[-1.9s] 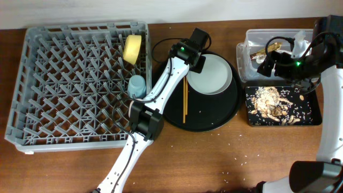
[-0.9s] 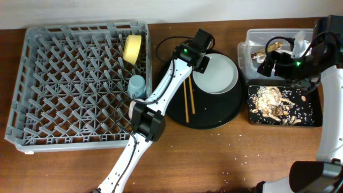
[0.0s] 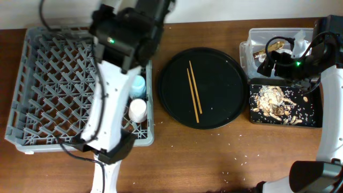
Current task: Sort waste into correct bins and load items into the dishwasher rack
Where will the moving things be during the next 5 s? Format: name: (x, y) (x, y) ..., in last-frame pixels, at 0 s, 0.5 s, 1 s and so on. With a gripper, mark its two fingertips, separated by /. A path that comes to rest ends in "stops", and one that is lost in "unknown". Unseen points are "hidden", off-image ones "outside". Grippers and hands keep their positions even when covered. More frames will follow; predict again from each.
grey plate: hidden hidden (108, 23) (107, 39) (108, 43) stops
wooden chopstick: (193, 95) (193, 95) (193, 95) (193, 95) (193, 95) (193, 95) (193, 95) (192, 96) (189, 97) (166, 97) (143, 97)
robot's left gripper: (98, 18)/(98, 18) (81, 10)/(81, 10) (90, 17)/(90, 17) (94, 22)/(94, 22) (95, 20)/(117, 31) (181, 65)/(204, 73) (181, 84)/(196, 85) (188, 90)/(195, 90) (191, 91)/(191, 91) (151, 55)/(151, 55) (109, 88)/(109, 88)

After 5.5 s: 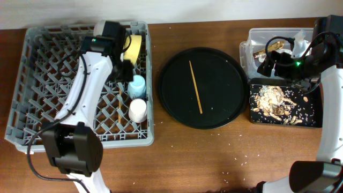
wooden chopstick: (196, 87) (196, 87) (196, 87) (194, 84) (174, 69) (120, 71) (113, 93) (119, 94) stops
robot's left gripper: (111, 80)/(128, 79) (191, 85)/(205, 85) (195, 90)/(202, 90) (196, 93)/(199, 93) (174, 63)/(174, 63) (116, 77)/(116, 77) (105, 97)/(117, 97) (97, 76)/(124, 74) (94, 77)/(126, 74) stops
robot's right gripper: (258, 70)/(283, 80) (258, 70)/(283, 80) (258, 70)/(283, 80) (258, 70)/(283, 80) (258, 70)/(283, 80) (258, 70)/(283, 80) (258, 70)/(283, 80) (258, 70)/(283, 80) (239, 79)/(269, 79) (237, 100)/(269, 88) (225, 123)/(252, 111)

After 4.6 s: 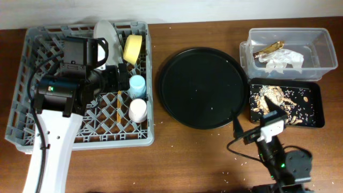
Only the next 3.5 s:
robot's left gripper: (94, 77)/(126, 74) (94, 77)/(126, 74) (94, 77)/(126, 74) (79, 79)/(112, 75) (83, 119)/(114, 119) (85, 123)/(115, 123) stops
robot's right gripper: (232, 109)/(263, 97) (224, 125)/(251, 113) stops

